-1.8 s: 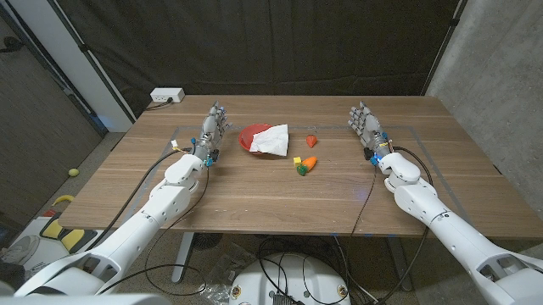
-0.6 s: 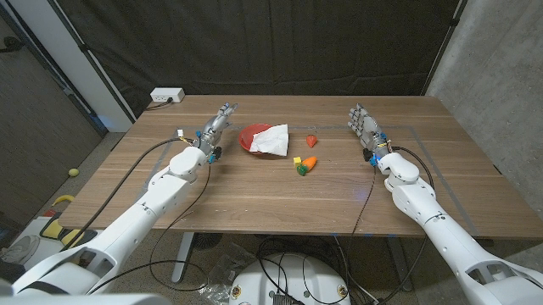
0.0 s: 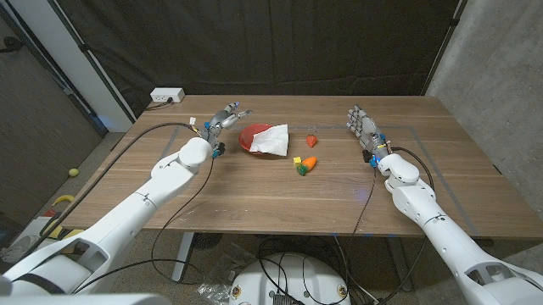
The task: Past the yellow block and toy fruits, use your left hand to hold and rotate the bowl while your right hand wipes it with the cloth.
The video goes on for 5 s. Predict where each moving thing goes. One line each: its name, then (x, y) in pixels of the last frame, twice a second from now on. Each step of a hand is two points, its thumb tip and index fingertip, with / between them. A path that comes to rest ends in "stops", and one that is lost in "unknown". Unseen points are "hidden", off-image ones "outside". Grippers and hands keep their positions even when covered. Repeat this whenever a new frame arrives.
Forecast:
left robot hand: (252, 111)/(238, 103) (253, 117)/(241, 107) (253, 122)/(241, 111) (253, 126)/(243, 116) (256, 130)/(245, 121) (258, 132)/(246, 125) (257, 135)/(244, 130) (255, 137)/(242, 134) (251, 137)/(240, 137) (246, 136)/(238, 138) (247, 131)/(239, 135)

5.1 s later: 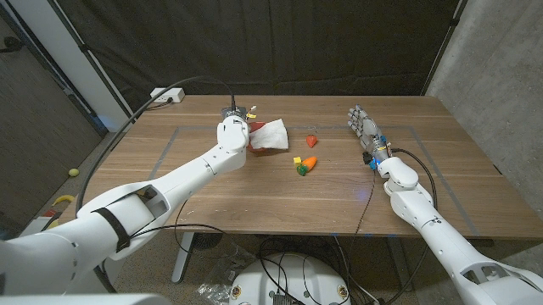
red bowl: (256, 136) (260, 130) (263, 123) (266, 116) (270, 111) (270, 109) (267, 107) (264, 105) (260, 102) (258, 100) (255, 100)
white cloth: (271, 136) (274, 132) (278, 128) (282, 125) (290, 142) (292, 146) stops
left robot hand: (248, 130)/(239, 134) (250, 125)/(244, 124) (252, 119)/(249, 114) (254, 113)/(254, 103) (256, 107)/(253, 98) (255, 105)/(251, 96) (251, 103)/(248, 95) (248, 102)/(245, 93) (244, 99)/(241, 90) (241, 98)/(237, 89) (239, 98)/(235, 90)
right robot hand: (355, 121)/(357, 105) (353, 121)/(355, 105) (352, 121)/(352, 106) (350, 120)/(350, 106) (343, 123)/(340, 108) (327, 129)/(323, 118) (307, 133)/(318, 124) (296, 139)/(309, 123) (285, 145)/(296, 125) (276, 150)/(285, 129) (274, 154)/(282, 134)

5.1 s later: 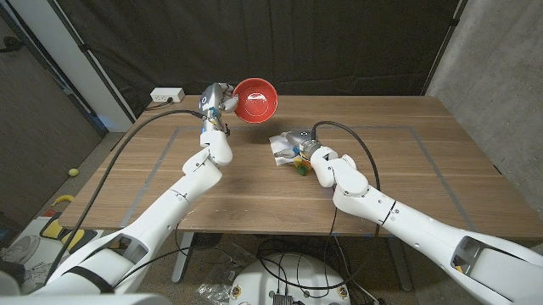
red bowl: (255, 100) (254, 100) (252, 99) (251, 99) (250, 99) (250, 99) (251, 100) (252, 102) (254, 105) (258, 108) (261, 111)
white cloth: (289, 149) (289, 149) (289, 149) (289, 149) (289, 152) (290, 152) (293, 145) (296, 138) (300, 130) (302, 123) (299, 122)
yellow block: (297, 162) (297, 162) (297, 162) (296, 164) (293, 168) stops
left robot hand: (238, 98)/(235, 90) (238, 97)/(234, 89) (236, 97)/(232, 88) (235, 97)/(230, 88) (234, 97)/(230, 88) (233, 97)/(229, 89) (234, 99)/(230, 91) (235, 101)/(231, 93) (238, 104)/(234, 97) (244, 108)/(238, 102) (248, 111)/(243, 105)
right robot hand: (274, 154)/(282, 135) (276, 158)/(284, 139) (275, 159)/(284, 141) (276, 158)/(284, 143) (280, 155)/(284, 143) (283, 151)/(285, 142) (288, 141)/(291, 134) (293, 131)/(296, 126) (298, 122)/(303, 119) (303, 115)/(308, 114) (301, 114)/(306, 112)

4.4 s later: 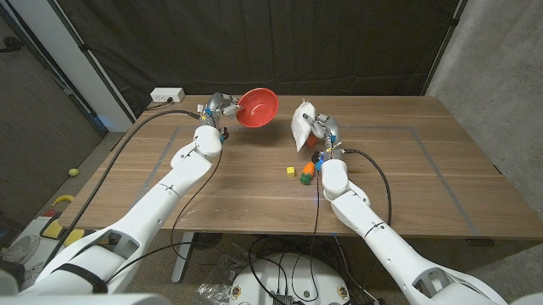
white cloth: (302, 124) (299, 122) (296, 120) (290, 119) (283, 118) (273, 125) (271, 128) (273, 125) (274, 120) (277, 114) (281, 111)
left robot hand: (243, 108)/(237, 102) (247, 111)/(242, 105) (251, 114)/(247, 108) (253, 116)/(249, 110) (252, 118)/(249, 111) (253, 114)/(249, 108) (253, 113)/(249, 108) (253, 114)/(249, 108) (254, 116)/(249, 110) (254, 118)/(249, 113) (254, 122)/(249, 117)
right robot hand: (304, 115)/(309, 114) (301, 114)/(306, 112) (299, 112)/(304, 110) (291, 111)/(296, 108) (281, 108)/(285, 105) (271, 114)/(277, 109) (268, 117)/(276, 112) (271, 113)/(278, 109) (274, 107)/(281, 105) (278, 103)/(285, 100) (282, 99)/(289, 98)

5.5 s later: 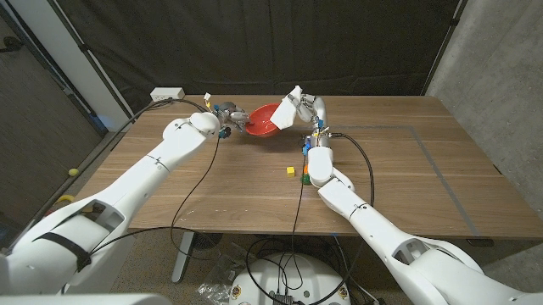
red bowl: (264, 120) (263, 120) (260, 122) (255, 128) (249, 133) (245, 136) (243, 138) (240, 141) stops
white cloth: (286, 110) (296, 108) (308, 104) (313, 111) (318, 119) (318, 126) (318, 130) (318, 133) stops
left robot hand: (253, 125)/(249, 119) (250, 121)/(246, 118) (246, 121)/(241, 118) (242, 127)/(236, 123) (238, 132)/(232, 128) (234, 133)/(227, 129) (231, 132)/(224, 130) (233, 130)/(222, 128) (239, 126)/(225, 117) (246, 117)/(232, 94) (247, 101)/(229, 80)
right robot hand: (288, 96)/(295, 96) (299, 93)/(305, 91) (306, 97)/(311, 92) (308, 108)/(313, 100) (311, 119)/(316, 108) (311, 126)/(315, 116) (312, 131)/(315, 122) (309, 136)/(316, 124) (302, 128)/(318, 117) (303, 122)/(313, 118) (309, 115)/(306, 110)

